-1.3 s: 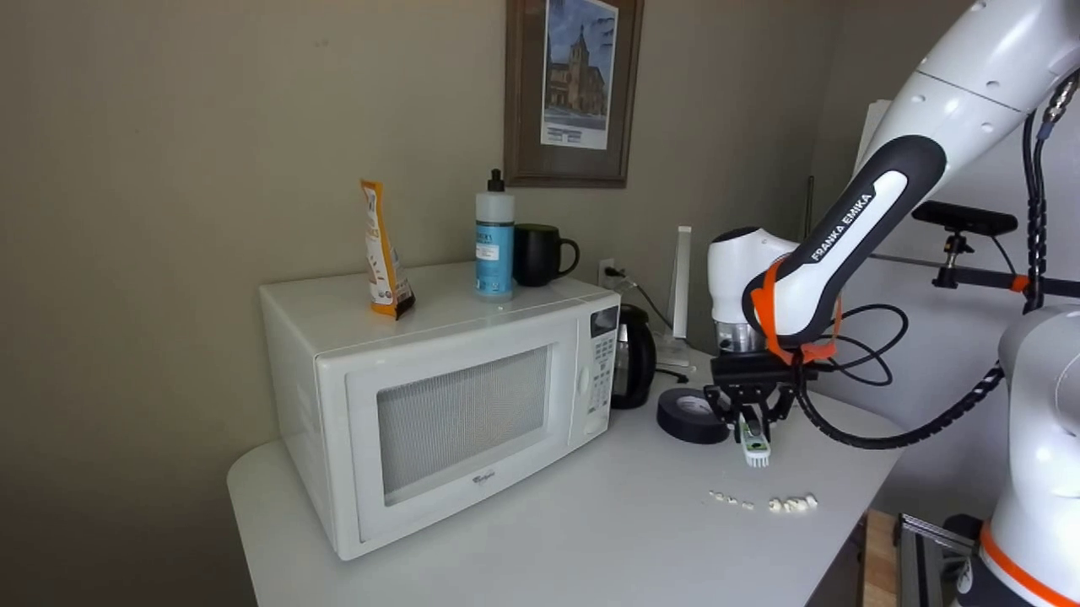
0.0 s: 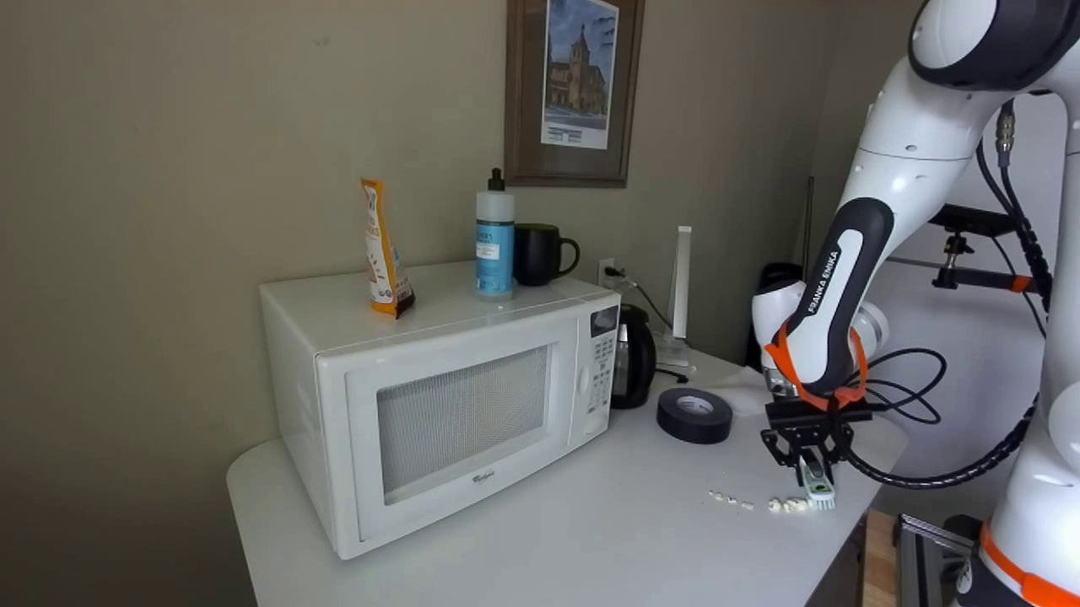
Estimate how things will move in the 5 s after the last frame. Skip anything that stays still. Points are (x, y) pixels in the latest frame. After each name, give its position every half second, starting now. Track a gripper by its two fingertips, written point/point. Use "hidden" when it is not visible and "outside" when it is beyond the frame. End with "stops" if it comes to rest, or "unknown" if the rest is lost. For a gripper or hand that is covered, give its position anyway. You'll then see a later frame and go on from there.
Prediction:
white and green scrub brush: (813, 479) (796, 482) (778, 485) (761, 488) (753, 491) (739, 492) (732, 492) (730, 462) (694, 462) (654, 471) (642, 478)
small white crumbs: (768, 502) (758, 504) (748, 506) (739, 508) (734, 510) (723, 512) (714, 513) stops
gripper: (828, 480)/(803, 482) (814, 483)/(790, 486) (788, 482)/(767, 488) (766, 483)/(746, 492) (761, 484)/(741, 493) (747, 487)/(726, 495) (735, 487)/(713, 494) (751, 462)/(728, 467) (700, 451)/(678, 453) (657, 463)/(635, 464) (650, 474)/(627, 474)

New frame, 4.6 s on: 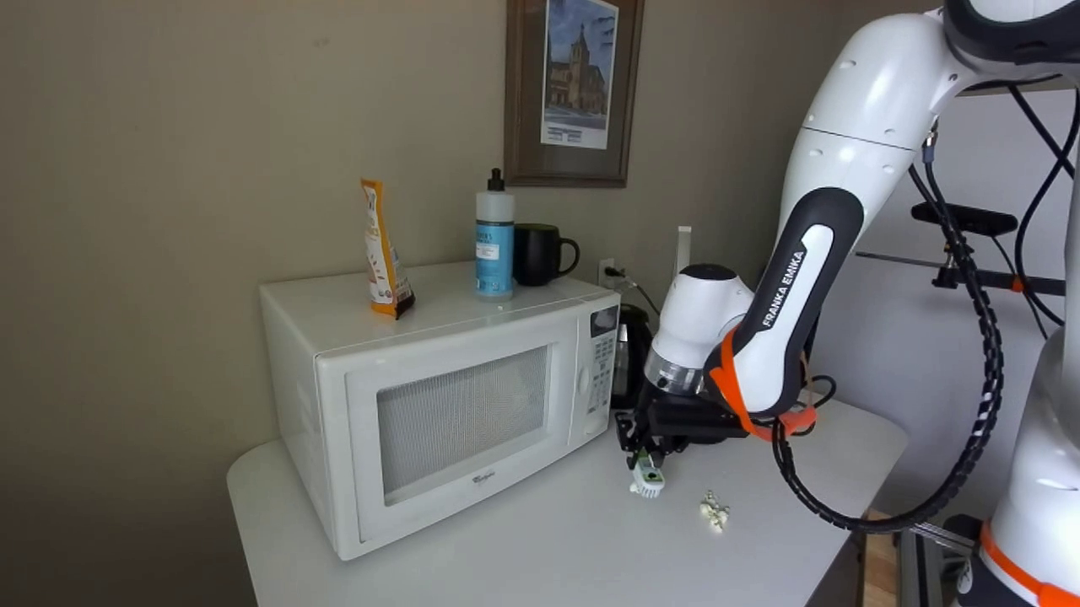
white and green scrub brush: (646, 472) (639, 478) (604, 460) (604, 464) (604, 467) (630, 476) (695, 491) (698, 483) (694, 460) (712, 446) (731, 440)
gripper: (653, 468)/(630, 467) (647, 474)/(625, 473) (614, 464)/(592, 457) (607, 464)/(586, 456) (616, 477)/(595, 469) (643, 484)/(622, 476) (708, 499)/(684, 492) (711, 496)/(687, 487) (702, 464)/(681, 454) (735, 465)/(714, 455) (761, 456)/(740, 445)

